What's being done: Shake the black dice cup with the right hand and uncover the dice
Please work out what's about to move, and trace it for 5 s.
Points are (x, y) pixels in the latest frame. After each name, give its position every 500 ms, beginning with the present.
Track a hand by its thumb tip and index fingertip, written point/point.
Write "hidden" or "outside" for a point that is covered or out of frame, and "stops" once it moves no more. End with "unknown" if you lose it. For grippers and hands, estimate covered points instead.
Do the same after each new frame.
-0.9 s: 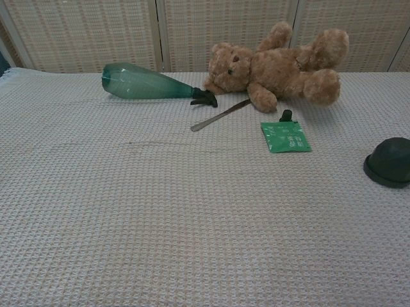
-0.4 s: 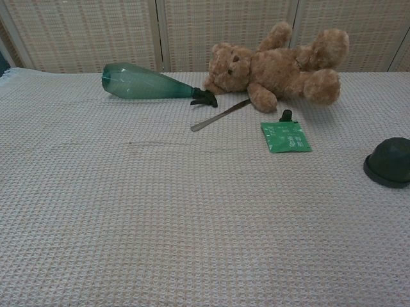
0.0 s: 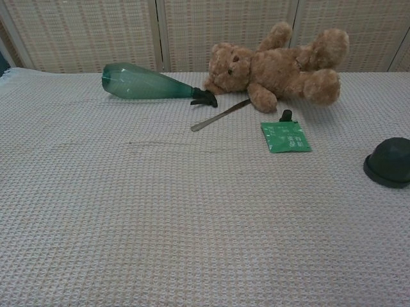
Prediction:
black dice cup cover: (392, 161) (392, 161) (392, 161) (392, 161) (394, 161) (400, 158) (395, 137) (398, 125) hidden (397, 115) (389, 162)
black dice cup base tray: (389, 171) (389, 171) (389, 171) (389, 171) (391, 171) (396, 167) (389, 146) (391, 134) hidden (388, 123) (386, 171)
right robot hand: outside outside (409, 177)/(373, 125) (402, 181)/(369, 131) (401, 185)/(373, 143) (407, 182)/(384, 144) (402, 164)/(378, 123) (408, 157)/(382, 107) outside (402, 147)/(381, 93) (397, 187)/(372, 150)

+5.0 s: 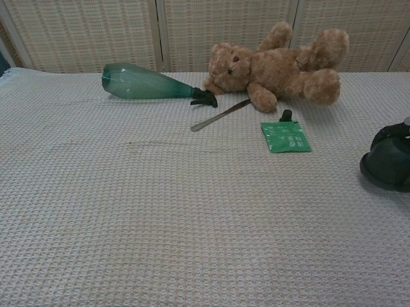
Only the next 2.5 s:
black dice cup cover: (389, 162) (379, 162) (380, 158) (382, 162) (384, 160) hidden
black dice cup base tray: (386, 171) (375, 172) (376, 170) (378, 172) stops
right robot hand: (397, 187)/(372, 150) (391, 184)/(361, 150) (401, 178)/(369, 125) (403, 177)/(376, 137) (405, 171)/(379, 137) outside

